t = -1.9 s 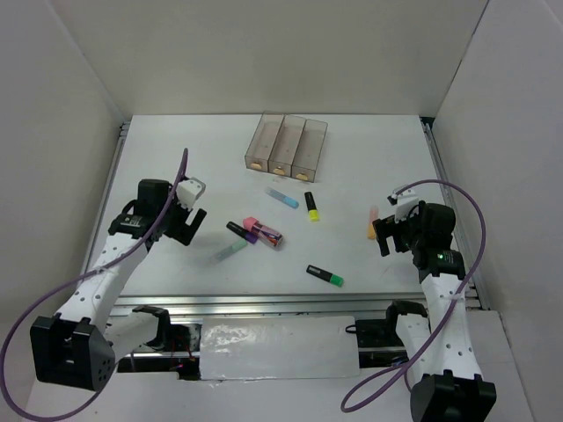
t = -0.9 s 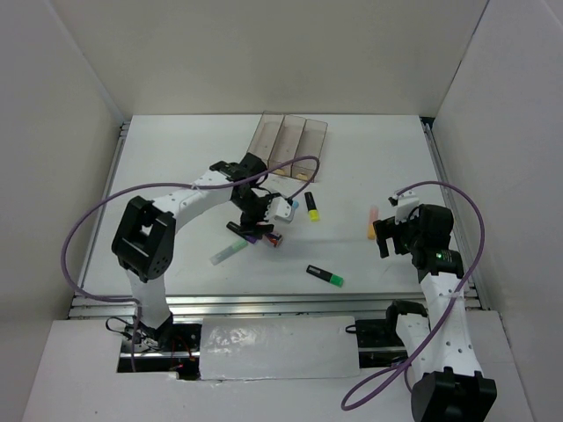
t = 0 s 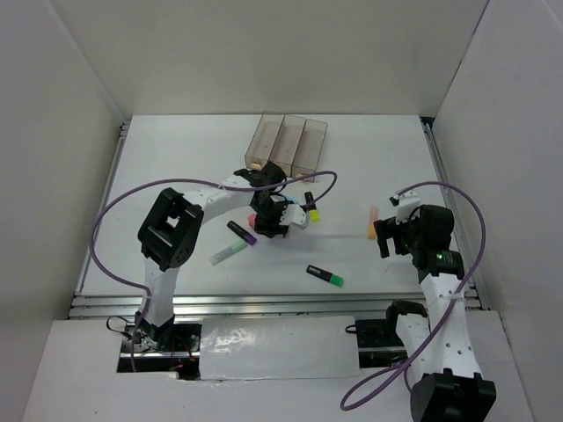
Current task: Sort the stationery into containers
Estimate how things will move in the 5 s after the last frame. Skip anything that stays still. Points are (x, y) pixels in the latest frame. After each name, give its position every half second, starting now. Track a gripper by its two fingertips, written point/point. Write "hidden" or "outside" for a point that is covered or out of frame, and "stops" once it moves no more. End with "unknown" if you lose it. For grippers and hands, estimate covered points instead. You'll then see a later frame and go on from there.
pink-capped tube of pens: (267, 226) (263, 158) (253, 122) (260, 127) (262, 138) (262, 143) stops
black highlighter with yellow cap: (311, 206) (311, 206) (311, 206) (311, 206) (311, 206) (311, 206) (311, 206) (312, 206) (315, 204) (309, 197) (283, 136)
robot's left gripper: (276, 223)/(272, 237) (277, 169)/(285, 182) (248, 111)/(263, 116) (258, 121)/(272, 124) (260, 130)/(274, 134) (254, 129)/(276, 134) (216, 118)/(244, 121) (167, 168)/(196, 164) (161, 171)/(189, 166) (166, 175)/(194, 170) (170, 176)/(198, 171)
robot's right gripper: (378, 240)/(407, 230) (378, 240)/(407, 231) (376, 240)/(404, 232) (375, 241)/(403, 234) (374, 238)/(401, 233) (373, 228)/(401, 223) (340, 212)/(358, 207) (311, 210)/(330, 208) (310, 207)/(320, 206) (303, 200)/(310, 198) (276, 132)/(284, 133)

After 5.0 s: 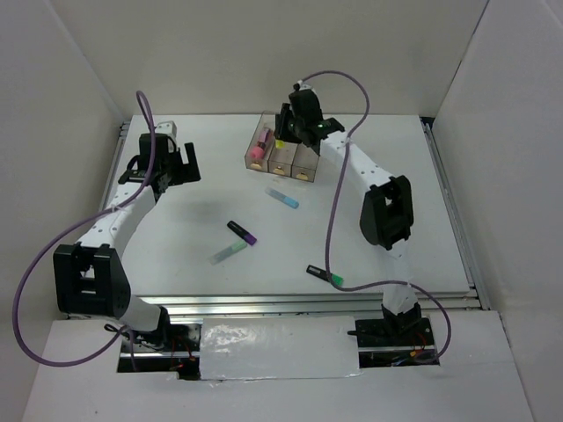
black highlighter with yellow cap: (281, 134) (286, 144) (288, 151) stops
black highlighter with purple cap: (242, 232) (242, 232) (242, 232) (242, 232) (242, 232) (245, 229) (307, 139) (289, 136) (283, 153) stops
pale green translucent highlighter: (229, 251) (229, 251) (229, 251) (229, 251) (204, 245) stops
robot's left gripper: (170, 175)/(198, 171) (184, 180)/(210, 184) (197, 218)/(224, 216) (157, 206)/(182, 194) (157, 209)/(181, 197) (158, 212)/(182, 201) (159, 210)/(182, 199) (162, 215)/(185, 203) (161, 215)/(184, 203) (159, 209)/(183, 198) (160, 204)/(186, 198)
robot's right gripper: (276, 134)/(284, 135) (282, 142)/(290, 144) (282, 148)/(293, 150) (238, 218)/(246, 209) (240, 237)/(250, 225) (244, 231)/(248, 225) (302, 133)/(309, 135) (282, 131)/(288, 133) (277, 132)/(294, 138) (302, 136)/(316, 133) (328, 267)/(340, 249)

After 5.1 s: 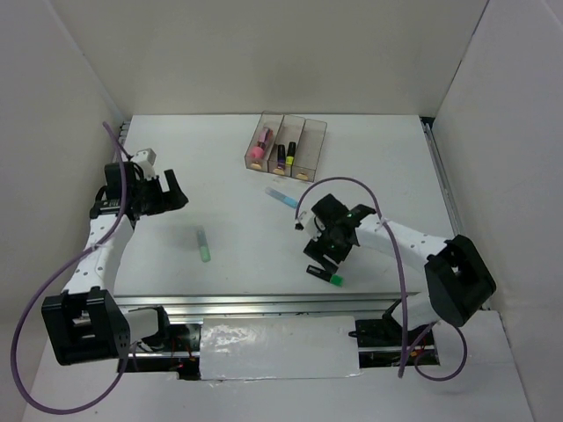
black highlighter with green cap: (325, 275) (325, 274) (289, 202) (286, 136) (287, 138) (280, 148) (280, 148) (280, 148) hidden (280, 148) (280, 148)
pale green translucent highlighter: (203, 244) (203, 244) (203, 244) (203, 244) (203, 244) (204, 244) (211, 244) (285, 231) (366, 228) (383, 227) (379, 227)
orange translucent highlighter: hidden (372, 222) (372, 222) (372, 222) (372, 222) (372, 222) (372, 222) (374, 222) (385, 221) stops
robot's left gripper: (160, 204)/(186, 199) (155, 202)/(183, 199) (155, 205)/(183, 202) (156, 201)/(184, 197) (161, 213)/(188, 204) (181, 234)/(208, 228) (191, 244)/(211, 240) (255, 199)/(255, 199) (280, 145)/(290, 148) (256, 169)/(280, 176) (245, 171)/(270, 178)
robot's right gripper: (328, 269)/(339, 251) (320, 283)/(329, 264) (288, 215)/(293, 209) (290, 127)/(297, 126) (282, 133)/(289, 134) (278, 139)/(298, 142) (336, 103)/(354, 110) (368, 146)/(385, 152) (385, 178)/(404, 182) (402, 219)/(411, 218) (385, 226)/(394, 225)

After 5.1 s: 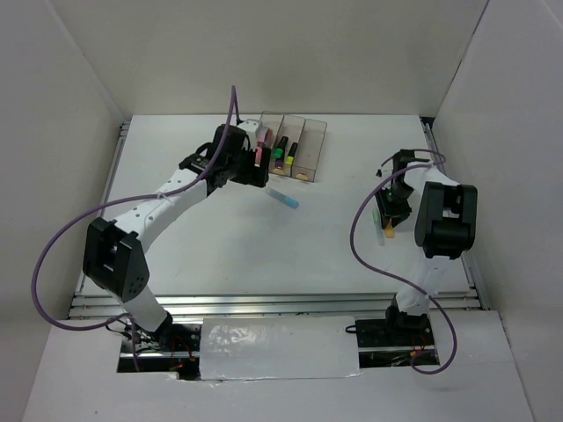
pale green translucent highlighter: (378, 227) (371, 228) (372, 228) (372, 228) (372, 228) (372, 228) (372, 227) (370, 223) hidden (301, 236) (295, 236)
orange translucent highlighter: (388, 221) (366, 171) (326, 136) (303, 145) (308, 155) (312, 157) stops
robot's left gripper: (242, 171)/(268, 178) (232, 172)/(259, 176) (216, 171)/(244, 173) (217, 174)/(245, 176) (219, 175)/(247, 178) (224, 181)/(251, 185) (224, 181)/(251, 187) (219, 183)/(244, 188) (235, 178)/(254, 184) (261, 222)/(273, 227) (275, 232)/(284, 238)
robot's right gripper: (383, 227)/(392, 226) (371, 184)/(378, 184) (298, 125)/(304, 125) (298, 138)/(304, 139) (318, 151)/(332, 155) (361, 207)/(375, 205) (364, 228)/(377, 225) (363, 219)/(369, 215) (335, 224)/(336, 218) (296, 236)/(296, 233) (293, 232)/(292, 228)

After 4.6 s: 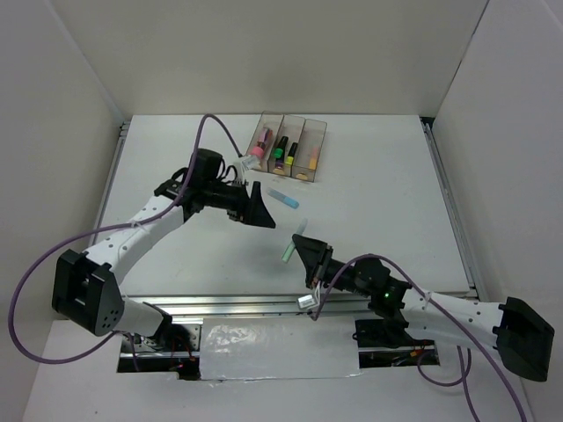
pale green translucent highlighter: (295, 241) (295, 235) (295, 229) (294, 207) hidden hidden hidden (301, 158) hidden hidden hidden
robot's left gripper: (265, 221)/(276, 225) (277, 235)/(286, 240) (285, 243)/(291, 248) (287, 227)/(291, 230) (308, 156)/(315, 158) (300, 155)/(307, 157) (306, 162)/(314, 164) (292, 153)/(310, 156) (237, 120)/(262, 121) (192, 164)/(217, 160) (190, 163)/(214, 158)
robot's right gripper: (293, 239)/(292, 236) (293, 230)/(292, 226) (292, 230)/(291, 226) (297, 232)/(297, 218) (334, 221)/(350, 195) (356, 221)/(380, 207) (345, 227)/(368, 214) (338, 227)/(359, 213) (302, 217)/(314, 205) (281, 203)/(293, 191) (279, 206)/(286, 197)

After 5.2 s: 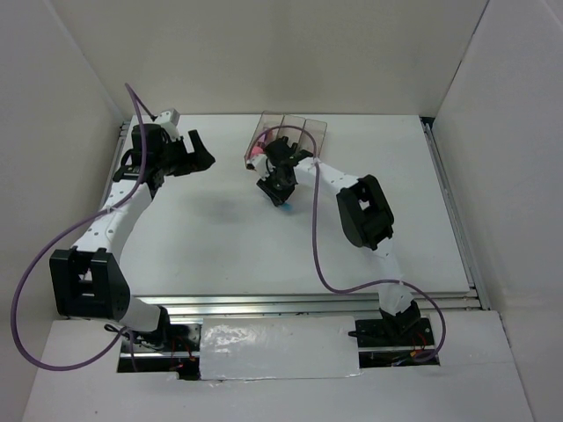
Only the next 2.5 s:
blue translucent highlighter: (278, 200) (279, 166) (302, 132) (306, 147) (307, 158) (307, 158)
robot's left gripper: (189, 163)/(213, 158) (183, 162)/(208, 156) (172, 162)/(199, 153) (165, 170)/(192, 160) (150, 159)/(177, 151) (141, 199)/(171, 199)
robot's right gripper: (276, 205)/(279, 200) (269, 189)/(273, 186) (300, 134)/(306, 135) (306, 146)/(311, 147) (303, 140)/(329, 142) (384, 189)/(415, 183)

